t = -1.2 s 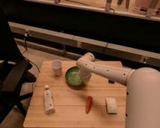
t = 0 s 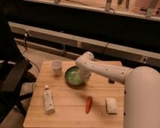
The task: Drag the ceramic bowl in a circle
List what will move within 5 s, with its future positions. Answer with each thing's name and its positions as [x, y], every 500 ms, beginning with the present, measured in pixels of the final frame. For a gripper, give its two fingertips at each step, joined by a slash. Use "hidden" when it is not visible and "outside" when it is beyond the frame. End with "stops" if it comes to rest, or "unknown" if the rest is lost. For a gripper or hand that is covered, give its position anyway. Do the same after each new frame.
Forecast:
green ceramic bowl: [75, 76] [75, 76] [75, 76] [81, 74] [87, 72] [91, 74] [85, 78] [76, 79] [76, 75] [80, 74] [77, 75]
robot's right gripper: [85, 82]/[84, 82] [85, 82]/[84, 81] [85, 81]/[84, 81] [89, 78]/[88, 77] [97, 77]/[97, 77] [102, 83]/[101, 82] [93, 87]/[92, 86] [84, 84]/[84, 83] [89, 79]/[88, 79] [92, 79]/[91, 79] [87, 79]/[86, 79]

